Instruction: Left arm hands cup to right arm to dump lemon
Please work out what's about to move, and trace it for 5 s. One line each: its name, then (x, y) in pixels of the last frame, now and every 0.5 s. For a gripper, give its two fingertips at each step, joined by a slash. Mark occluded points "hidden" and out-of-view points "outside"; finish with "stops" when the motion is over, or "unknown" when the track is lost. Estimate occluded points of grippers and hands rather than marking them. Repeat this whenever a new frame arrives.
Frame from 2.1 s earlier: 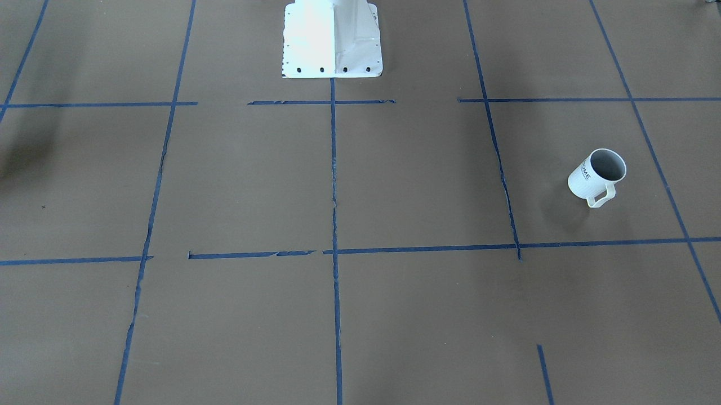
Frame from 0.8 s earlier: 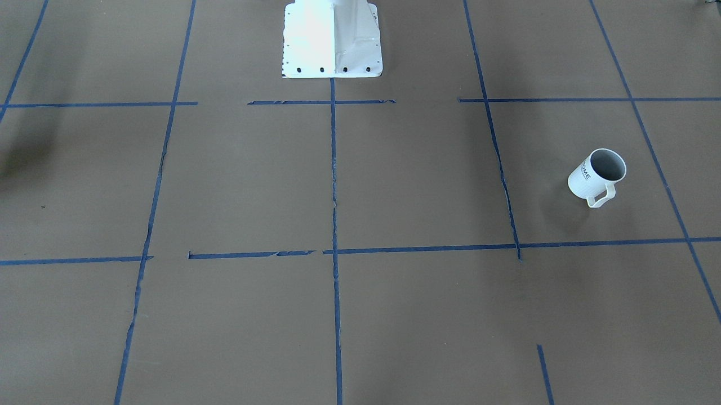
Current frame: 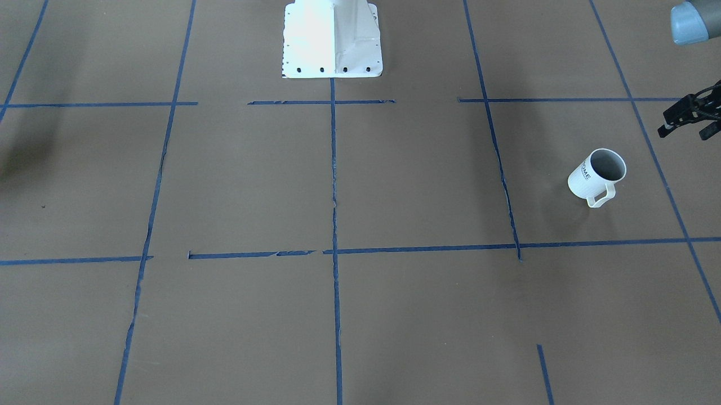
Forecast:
white mug: (597, 177) (597, 177) (596, 176) (594, 175) (540, 174) (459, 174) (382, 173) (332, 161) (297, 150) (278, 141) (269, 135)
yellow-green lemon: hidden hidden hidden hidden hidden hidden (380, 174) (331, 162) (297, 151) (278, 142) (270, 136)
robot's left gripper: (701, 136)/(663, 134) (659, 155)/(623, 154) (637, 163)/(604, 163) (617, 168)/(609, 168) (592, 178)/(590, 178) (496, 181)/(495, 182) (398, 157)/(396, 158) (341, 143)/(339, 144) (309, 136)/(308, 137) (289, 127)/(288, 128) (280, 117)/(279, 118)
robot's right gripper: outside outside outside outside outside (75, 156)/(25, 177) (154, 158)/(106, 182) (237, 140)/(192, 163) (271, 120)/(230, 141) (278, 117)/(238, 137) (285, 114)/(244, 134)

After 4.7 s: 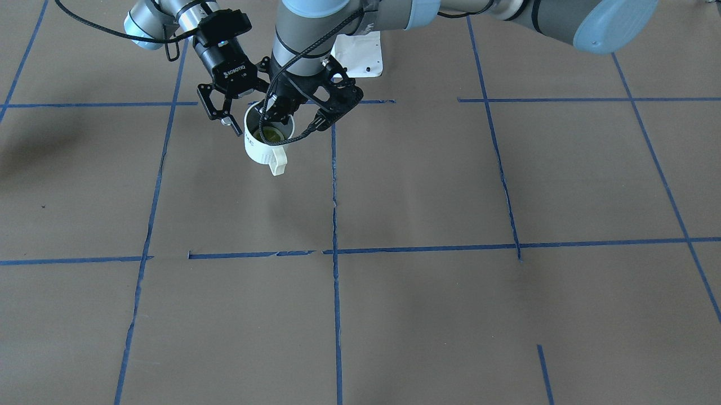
white mug: (268, 136) (269, 133) (270, 131) (269, 128) (265, 125) (261, 123) (251, 126) (192, 133) (125, 142) (57, 150) hidden
yellow-green lemon: (269, 137) (270, 135) (271, 132) (270, 129) (266, 127) (263, 125) (252, 129) hidden hidden hidden hidden
robot's left gripper: (284, 121)/(282, 122) (280, 116)/(279, 117) (286, 115)/(285, 116) (284, 111)/(283, 112) (282, 108)/(280, 109) (280, 104)/(276, 107) (292, 87)/(259, 104) (320, 85)/(281, 105) (332, 89)/(294, 110) (346, 99)/(310, 121) (379, 122)/(344, 142)
robot's right gripper: (283, 115)/(243, 135) (284, 115)/(244, 134) (282, 117)/(240, 135) (283, 117)/(241, 135) (283, 119)/(243, 136) (280, 124)/(243, 140) (272, 128)/(234, 142) (217, 141)/(176, 150) (142, 140)/(98, 150) (97, 150)/(53, 162) (34, 156)/outside

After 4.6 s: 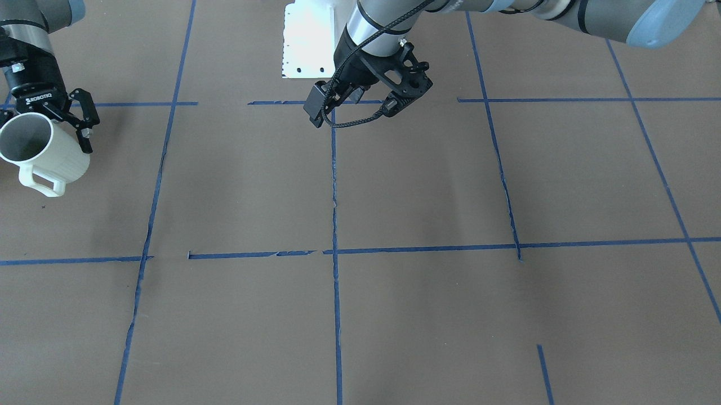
robot's left gripper: (349, 102)/(314, 124) (389, 127)/(354, 148) (427, 147)/(392, 168) (437, 152)/(402, 172) (442, 154)/(407, 175) (446, 155)/(411, 176) stops
robot's right gripper: (87, 153)/(43, 166) (16, 155)/outside outside outside outside outside outside outside outside outside outside

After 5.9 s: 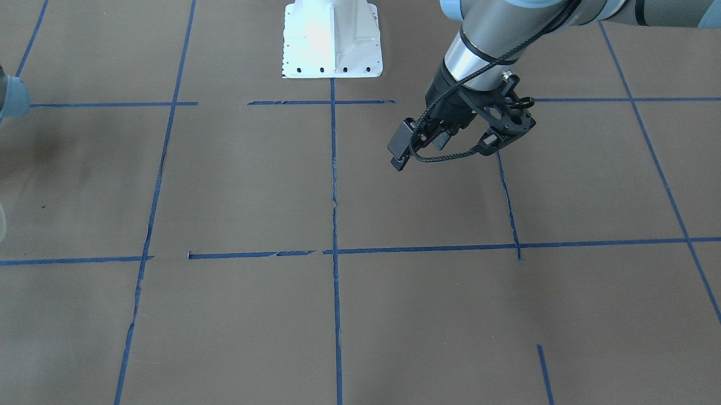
white mug: (0, 223) (131, 211) (257, 199) (282, 177) (292, 170) (297, 165) (299, 161) (302, 157) (306, 153) (360, 148) (442, 142)
robot's left gripper: (418, 143)/(378, 160) (386, 141)/(343, 157) (362, 142)/(315, 156) (359, 142)/(310, 155) (342, 139)/(296, 151) (337, 139)/(296, 150) (331, 140)/(301, 148) (318, 145)/(315, 145) (325, 137)/(322, 138) (388, 132)/(386, 133) (484, 133)/(482, 133)
robot's right gripper: (47, 217)/(42, 233) (194, 234)/(163, 251) (286, 197)/(247, 210) (304, 179)/(266, 189) (313, 170)/(274, 179) (316, 165)/(277, 174) (317, 161)/(278, 171) (321, 157)/(278, 168) (320, 157)/(278, 169) (315, 169)/(273, 182) (280, 207)/(234, 226)

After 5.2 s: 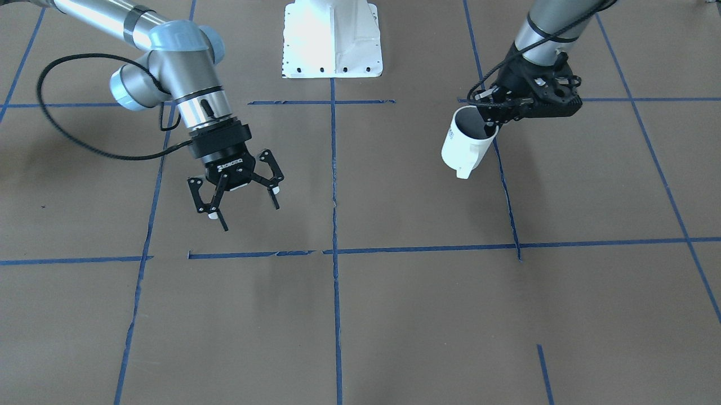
white mug: (469, 141) (506, 145) (544, 149) (582, 154) (588, 155) stops
robot's left gripper: (511, 137)/(508, 137) (579, 139)/(577, 139) (599, 146)/(598, 147) (601, 145)/(599, 145) (616, 147)/(608, 149) (654, 143)/(622, 150) (703, 138)/(668, 137) outside/(695, 123) outside/(703, 110) outside/(701, 112) outside/(709, 110)
robot's right gripper: (257, 219)/(209, 240) (167, 222)/(113, 242) (78, 196)/(22, 214) (64, 192)/(9, 209) (63, 192)/(8, 208) (36, 186)/outside outside outside outside outside outside

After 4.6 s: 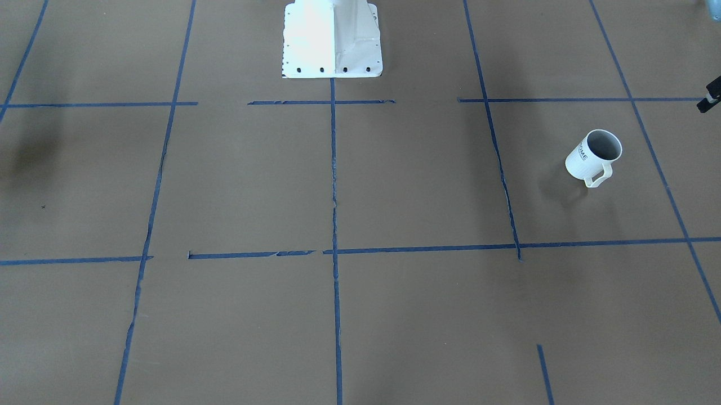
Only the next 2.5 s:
robot's left gripper: outside/(700, 110) outside/(711, 110) outside/(708, 105) outside/(712, 96) stops

